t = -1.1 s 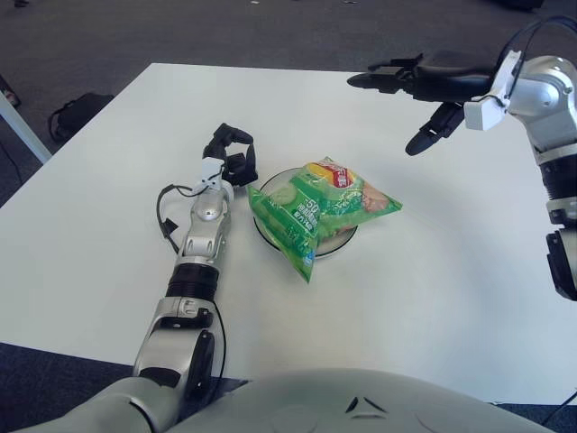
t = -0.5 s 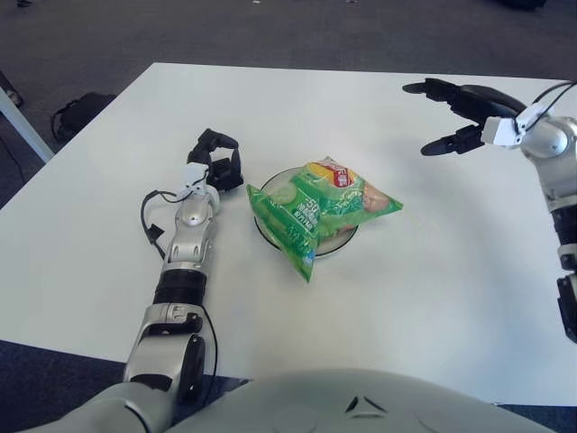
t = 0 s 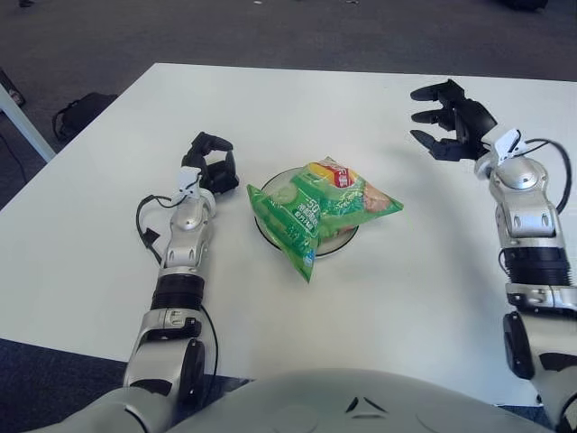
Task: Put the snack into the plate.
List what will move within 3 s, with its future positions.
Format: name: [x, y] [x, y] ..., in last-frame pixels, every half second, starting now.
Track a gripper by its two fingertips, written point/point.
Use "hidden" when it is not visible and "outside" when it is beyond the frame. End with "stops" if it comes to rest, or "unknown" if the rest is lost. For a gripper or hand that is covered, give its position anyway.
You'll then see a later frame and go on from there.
right gripper: [411, 132]/[411, 96] [398, 142]/[408, 124] [385, 166]/[400, 149] [388, 171]/[395, 165] [394, 171]/[387, 181] [399, 166]/[395, 172] [399, 161]/[400, 163]

